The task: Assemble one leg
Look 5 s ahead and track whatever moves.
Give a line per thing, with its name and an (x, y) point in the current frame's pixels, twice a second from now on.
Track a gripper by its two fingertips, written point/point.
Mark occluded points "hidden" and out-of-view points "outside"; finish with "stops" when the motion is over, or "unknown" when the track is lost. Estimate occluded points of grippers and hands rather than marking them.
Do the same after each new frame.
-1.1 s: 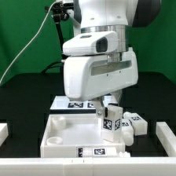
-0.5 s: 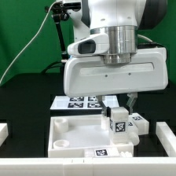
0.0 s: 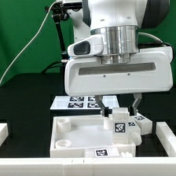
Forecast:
white table leg with markers: (120, 127) (120, 127) (120, 127) (120, 127) (120, 127) (120, 128) (123, 130) (124, 130) (125, 129) (127, 129) (128, 130)
white square tabletop: (92, 136) (92, 136) (92, 136) (92, 136) (93, 136) (93, 137) (95, 136) (99, 136) (100, 136) stops
white table leg with markers: (106, 155) (106, 155) (106, 155) (106, 155) (106, 155) (106, 156) (102, 155) (96, 155) stops
white table leg with markers: (132, 130) (132, 130) (132, 130) (132, 130) (134, 131) (137, 131) (141, 132) (147, 133) stops
white table leg with markers: (140, 123) (140, 123) (140, 123) (140, 123) (142, 123) (145, 122) stops
gripper: (111, 116)/(128, 115) (111, 117)/(140, 112) (114, 120)/(136, 112) (111, 121)/(118, 112) (112, 119)/(114, 114) (111, 118)/(115, 115) (114, 118)/(125, 116) (115, 118)/(130, 116) (123, 117)/(137, 117) (118, 117)/(145, 116) (115, 121)/(148, 116)

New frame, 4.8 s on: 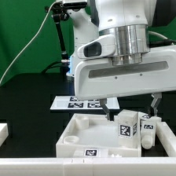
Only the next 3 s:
white table leg with markers: (96, 155) (96, 155) (96, 155) (94, 155) (91, 155) (90, 156) (89, 156)
gripper: (115, 119)/(149, 116) (114, 122)/(144, 115) (114, 123)/(134, 115) (118, 121)/(128, 117) (118, 121)/(130, 118) (122, 120)/(137, 118) (126, 118)/(141, 119)

